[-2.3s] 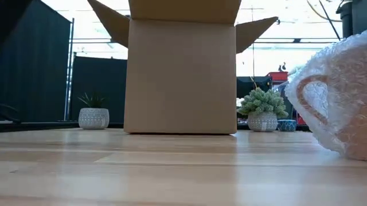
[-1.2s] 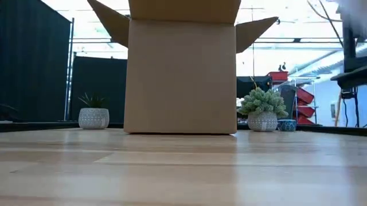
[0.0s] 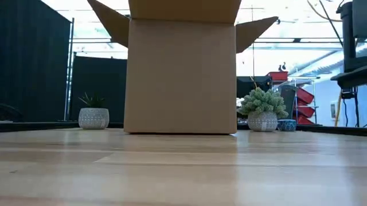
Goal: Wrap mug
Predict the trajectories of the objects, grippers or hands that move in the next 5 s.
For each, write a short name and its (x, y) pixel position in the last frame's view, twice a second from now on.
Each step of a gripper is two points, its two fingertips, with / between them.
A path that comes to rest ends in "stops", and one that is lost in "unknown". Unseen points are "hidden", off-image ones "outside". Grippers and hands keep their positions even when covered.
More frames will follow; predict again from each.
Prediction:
cardboard box: (181, 68) (171, 68) (161, 68) stops
right gripper: outside outside (167, 49)/(177, 51) (162, 42)/(185, 49) (170, 19)/(192, 25) outside outside outside outside outside (314, 22)/(327, 19)

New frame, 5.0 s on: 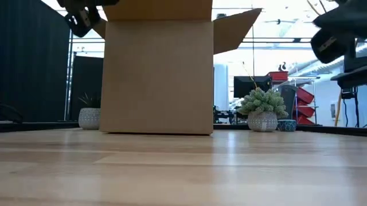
left gripper: outside outside (96, 15)/(70, 11) (79, 28)/(61, 28) (76, 35)/(66, 35) (84, 39)/(78, 39) (90, 42)/(86, 43) (93, 43)/(91, 45) stops
right gripper: (313, 22)/(326, 19) (330, 29)/(345, 27) (309, 40)/(336, 36) (308, 34)/(335, 32) (306, 44)/(335, 42) (306, 45)/(335, 43) (303, 47)/(330, 45) (297, 49)/(321, 47) stops

